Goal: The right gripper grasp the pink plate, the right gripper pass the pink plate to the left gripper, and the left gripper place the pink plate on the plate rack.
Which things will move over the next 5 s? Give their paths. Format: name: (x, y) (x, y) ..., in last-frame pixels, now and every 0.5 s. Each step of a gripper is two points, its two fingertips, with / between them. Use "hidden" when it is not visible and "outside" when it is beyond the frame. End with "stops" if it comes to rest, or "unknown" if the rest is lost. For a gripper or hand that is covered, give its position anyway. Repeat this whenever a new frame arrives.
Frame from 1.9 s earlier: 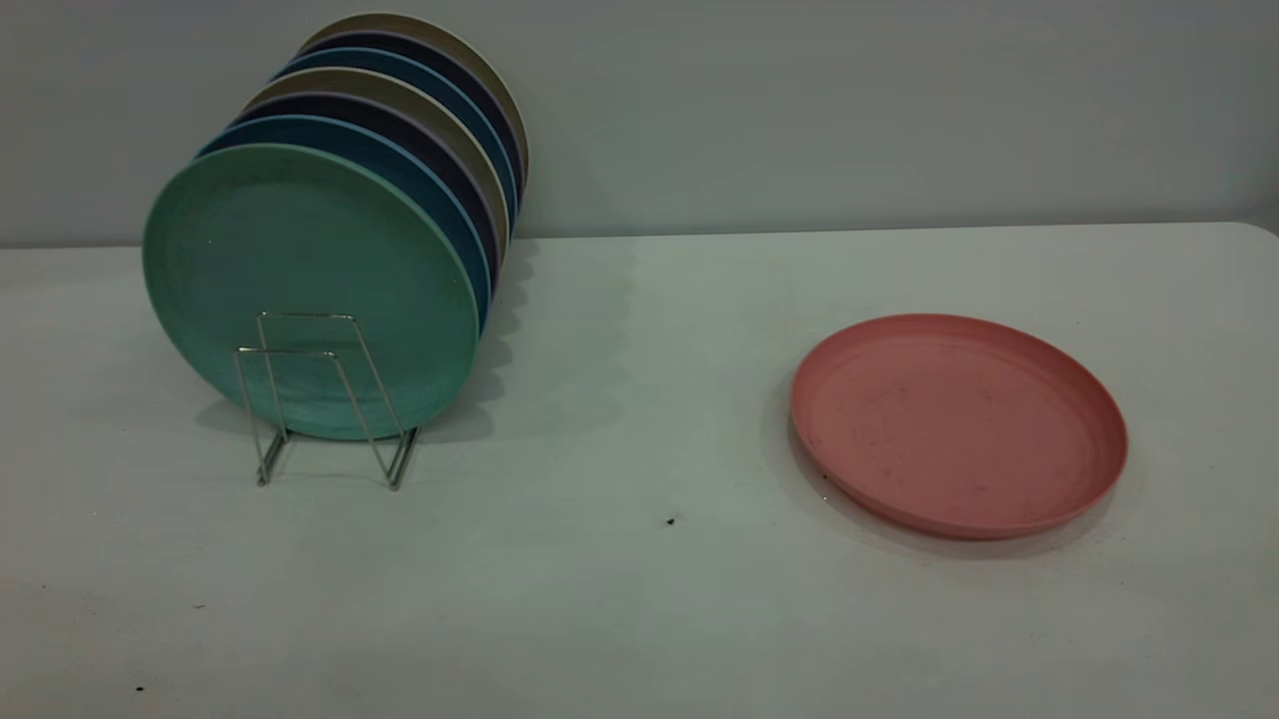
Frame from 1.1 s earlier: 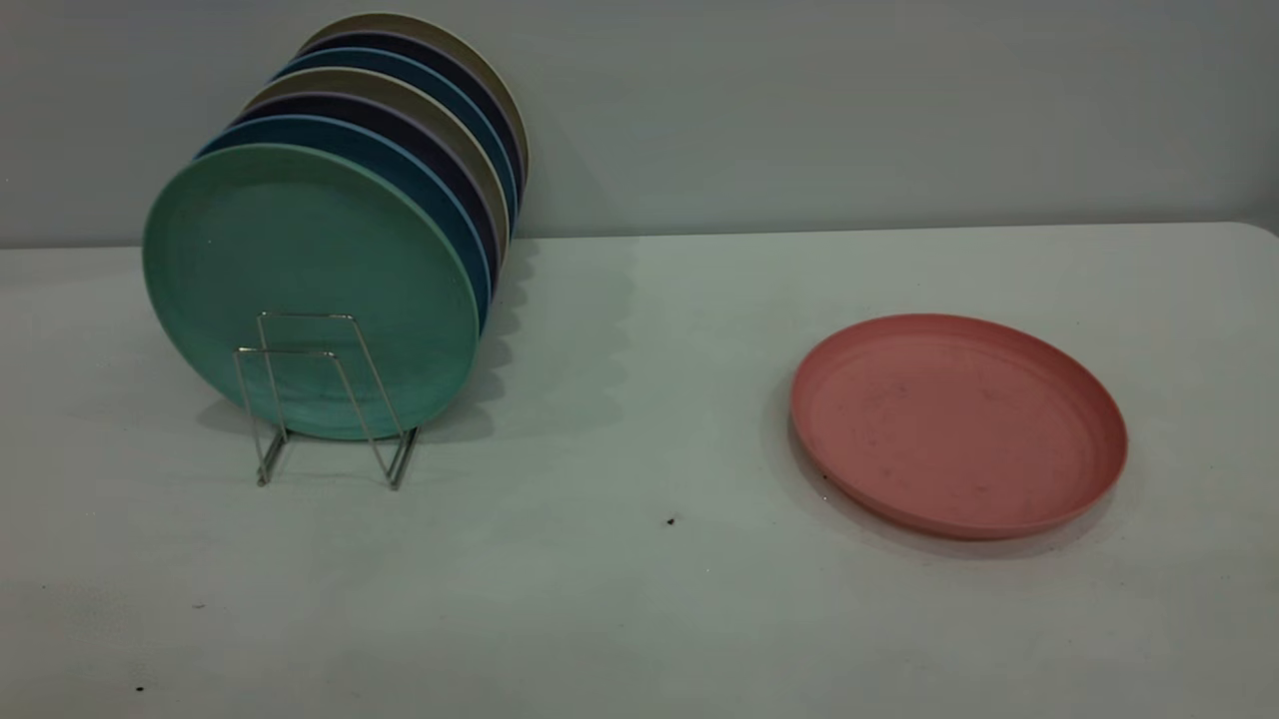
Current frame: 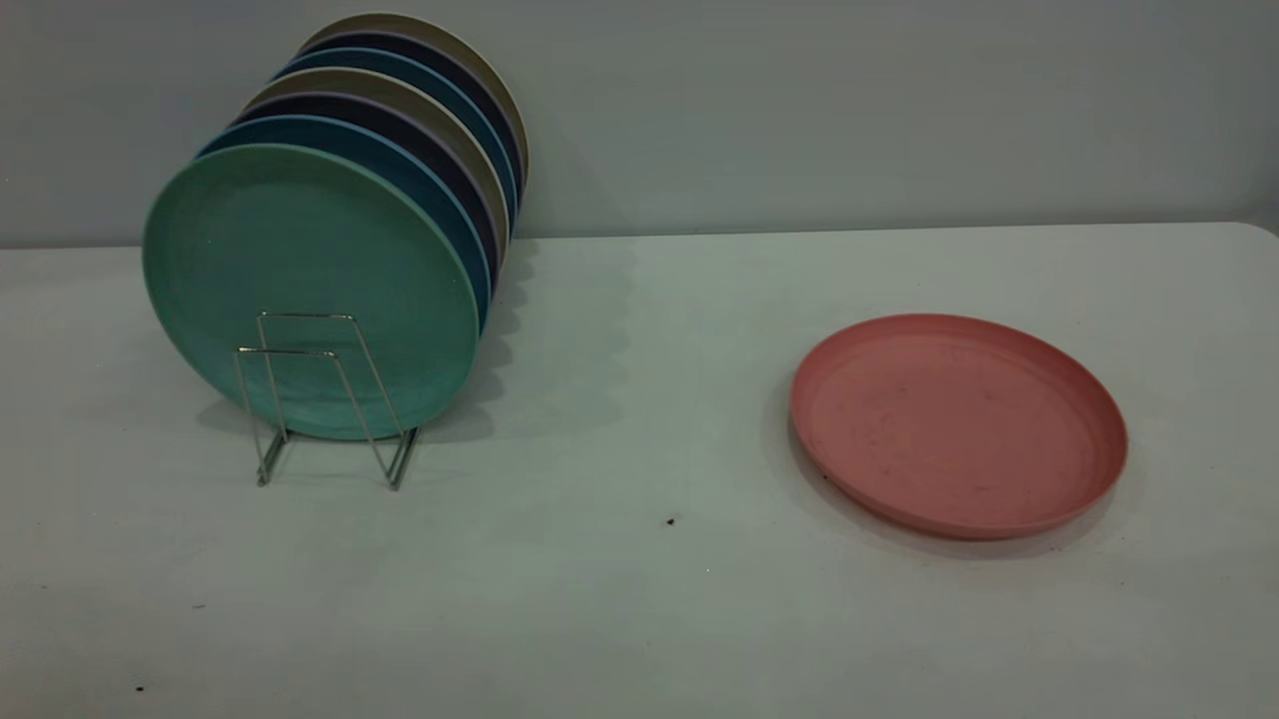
pink plate: (957, 425) (957, 425) (957, 425) (957, 425) (957, 425) (956, 425) (936, 422) (893, 410) (840, 384) (802, 361) (794, 370)
robot's left gripper: outside outside outside (318, 187)/(388, 178) (522, 300)/(593, 300) (536, 300)/(608, 298) (536, 298)/(608, 297) (556, 319)/(630, 308) (635, 338)/(706, 316) (660, 342)/(710, 327) (687, 337)/(699, 334)
robot's right gripper: outside outside (1245, 286)/outside (1155, 321)/(1231, 351) (1128, 380)/(1182, 421) (1099, 413)/(1146, 451) (1047, 435)/(1087, 467) (1029, 439)/(1030, 440) (960, 394)/(961, 394) (934, 361)/(935, 362) (919, 363)/(924, 367)

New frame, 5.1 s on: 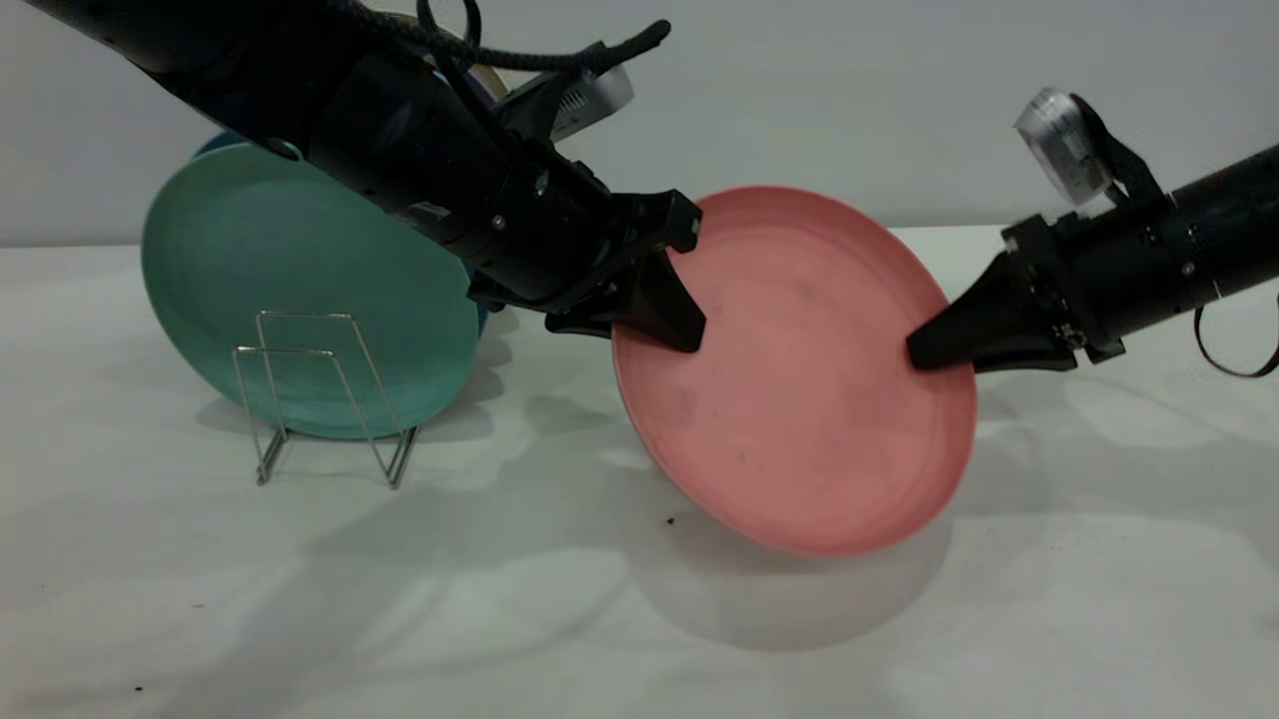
pink plate: (793, 372) (776, 381) (444, 176) (194, 124) (136, 142) (215, 140) (218, 182) (223, 197) (247, 260) (278, 328) (278, 328)
robot's left gripper: (687, 337)/(699, 335) (681, 336)/(692, 336) (357, 82)/(362, 86) outside (141, 7)/(134, 21) (217, 9)/(211, 24) (222, 64)/(216, 78) (224, 75)/(218, 89) (251, 151)/(246, 164) (258, 159)/(246, 196) (257, 161)/(243, 209)
robot's right gripper: (917, 353)/(925, 360) (968, 83)/(1005, 120) outside outside outside outside outside outside outside stops

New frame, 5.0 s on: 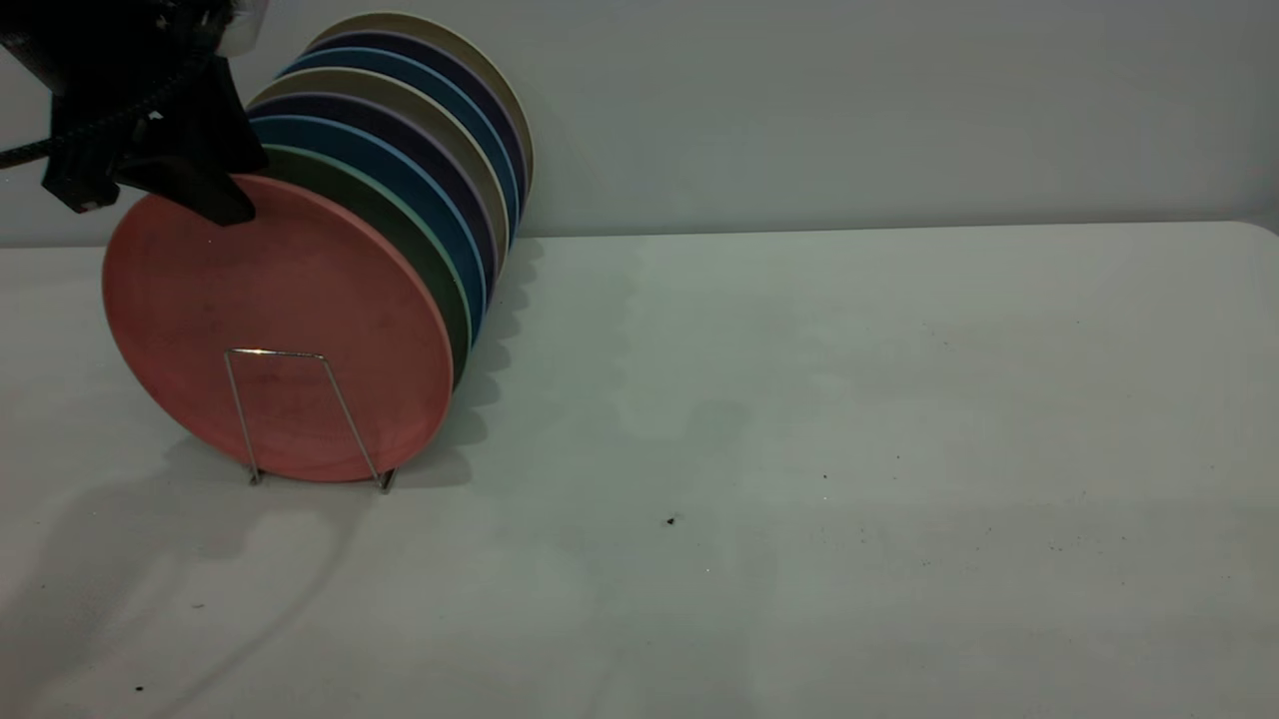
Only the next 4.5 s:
robot's left gripper: (257, 161)/(243, 209) (186, 3)/(179, 57) outside outside outside outside outside outside outside outside

